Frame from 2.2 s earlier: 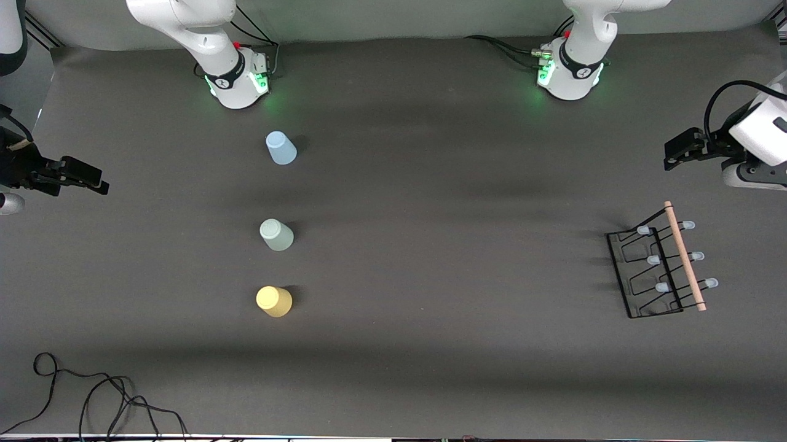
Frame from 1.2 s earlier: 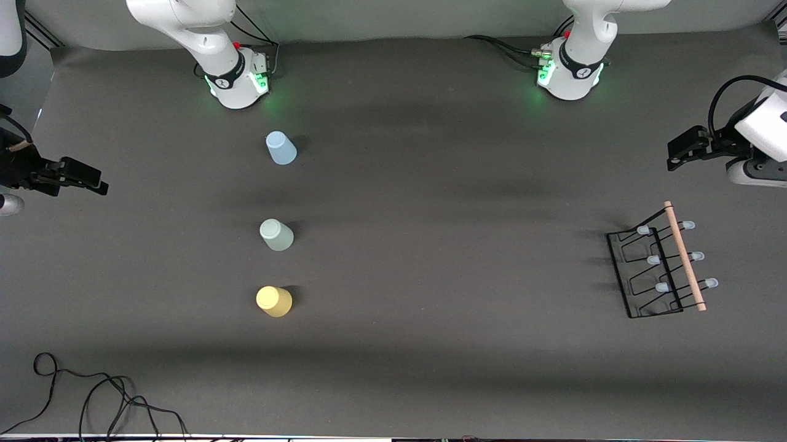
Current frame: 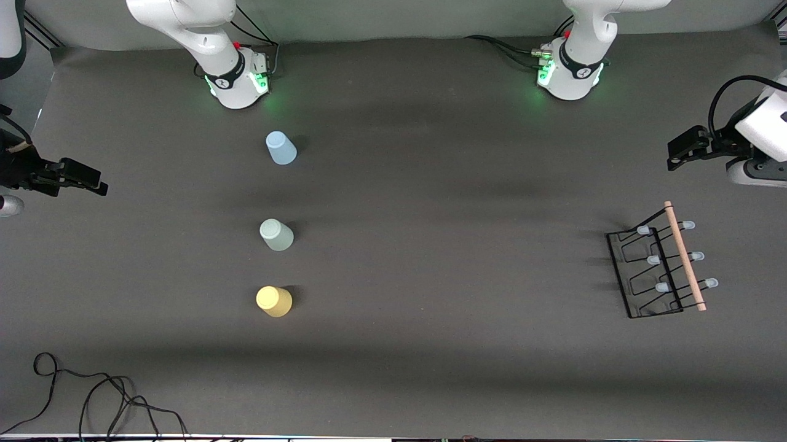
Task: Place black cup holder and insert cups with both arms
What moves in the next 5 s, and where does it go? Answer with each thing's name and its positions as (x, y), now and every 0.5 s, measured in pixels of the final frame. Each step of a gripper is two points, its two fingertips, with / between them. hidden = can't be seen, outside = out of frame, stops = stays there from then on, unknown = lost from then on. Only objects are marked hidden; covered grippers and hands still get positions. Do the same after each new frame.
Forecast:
black wire cup holder with wooden handle: (659, 263) (659, 263) (659, 263) (659, 263) (659, 263) (659, 263) (659, 263) (659, 263) (657, 263) (649, 263) (596, 263)
robot's left gripper: (672, 166)/(727, 170) (671, 169)/(725, 172) (662, 169)/(716, 173) (661, 169)/(715, 173) (661, 169)/(715, 173) (660, 169)/(715, 173) (663, 213)/(712, 214) (667, 254)/(706, 252) (657, 262)/(689, 261) (670, 263)/(677, 263) (619, 263)/(626, 263)

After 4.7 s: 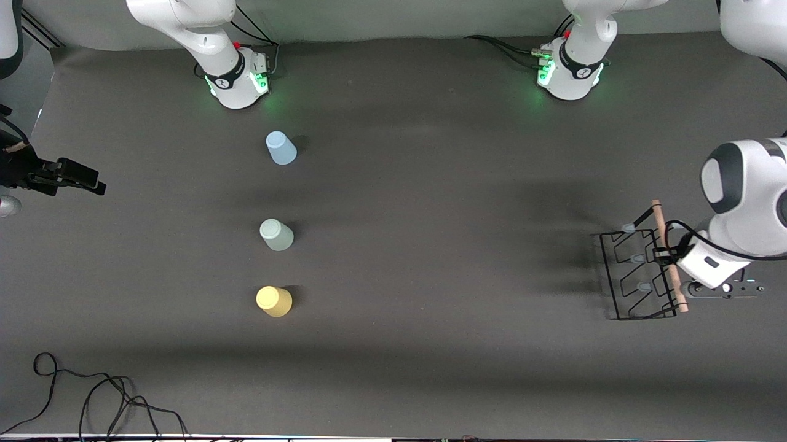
black wire cup holder with wooden handle: (643, 264) (558, 259) (465, 233) (404, 195) (394, 191) (384, 187) stops
pale green cup: (277, 235) (277, 235) (277, 235) (277, 235) (277, 235) (277, 235) (277, 235) (277, 235) (275, 234) (270, 229) (293, 197)
robot's left gripper: (663, 262)/(671, 262) (568, 254)/(575, 253) (459, 213)/(466, 212) (395, 175)/(401, 175) (378, 173)/(384, 174) (375, 179)/(391, 180) (381, 193)/(420, 192) (451, 200)/(496, 197) (560, 199)/(609, 203) (661, 195)/(714, 200) (652, 197)/(704, 203)
robot's right gripper: (58, 191)/(103, 191) (58, 191)/(103, 190) (58, 191)/(103, 190) (58, 191)/(103, 190) (59, 189)/(103, 191) (131, 191)/(173, 196) (203, 220)/(238, 225) (251, 239)/(282, 244) (258, 232)/(287, 237) (260, 226)/(282, 229) (262, 190)/(285, 197)

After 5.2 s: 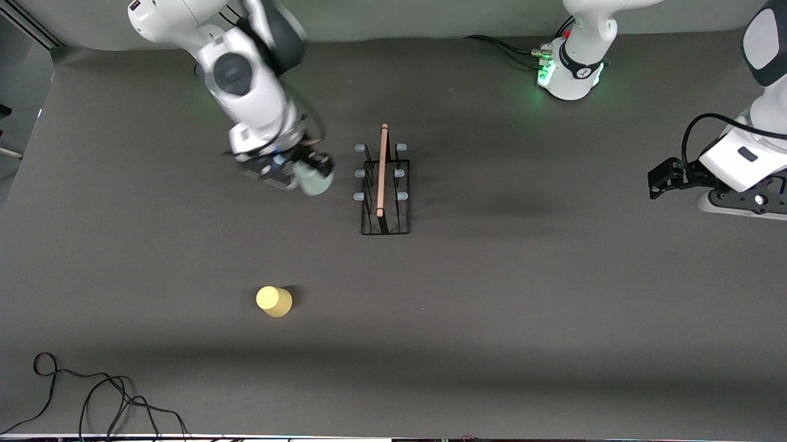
pale green cup: (312, 177) (355, 149) (361, 150) (364, 156) stops
yellow cup: (274, 301) (274, 301) (274, 301) (274, 301) (274, 301) (274, 301) (274, 301) (275, 299) (278, 293) (289, 280) (331, 227)
robot's left gripper: (653, 195)/(706, 200) (668, 191)/(722, 195) (672, 188)/(726, 192) (672, 188)/(726, 193) (669, 189)/(722, 193) (668, 189)/(721, 194) (664, 189)/(716, 194) stops
robot's right gripper: (300, 167)/(323, 175) (346, 135)/(368, 144) (351, 137)/(373, 146) (346, 136)/(376, 148) (289, 177)/(323, 188) (244, 251)/(276, 261) (243, 282)/(274, 294) (247, 297)/(277, 309) (261, 297)/(289, 306) (269, 278)/(292, 285) (347, 206)/(370, 216)

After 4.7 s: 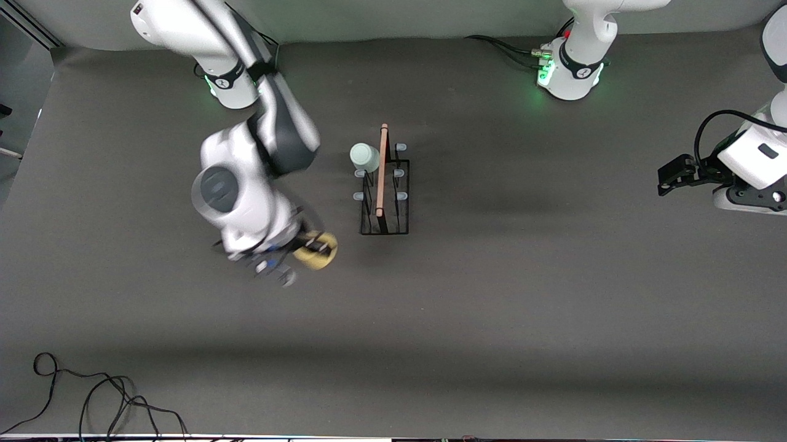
yellow cup: (316, 250) (343, 209) (352, 191) (352, 195) (355, 200) (359, 201) (362, 204) stops
robot's right gripper: (299, 246)/(323, 255) (354, 194)/(377, 203) (337, 178)/(359, 187) (339, 185)/(362, 194) (342, 195)/(364, 204) (347, 191)/(369, 200) (343, 188)/(373, 200) (334, 186)/(366, 198) (199, 177)/(240, 184) (109, 177)/(155, 179) (103, 177)/(149, 180)

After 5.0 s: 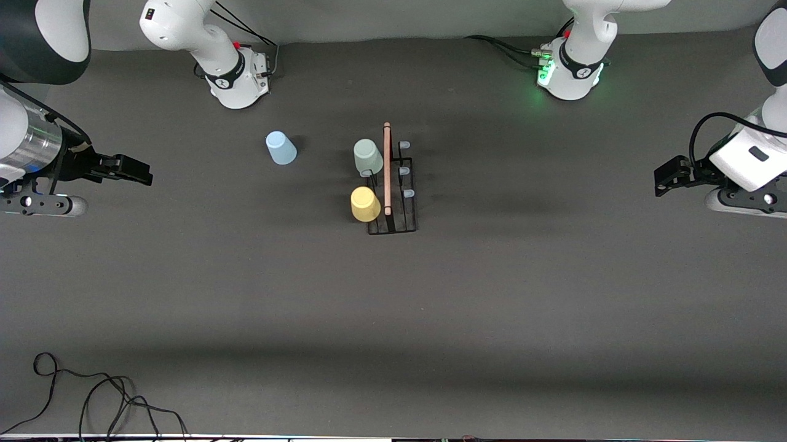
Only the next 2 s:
robot's right gripper: (103, 177)/(149, 180) (106, 187)/(150, 190) (86, 193)/(128, 195) (74, 189)/(117, 189) (76, 188)/(120, 189)

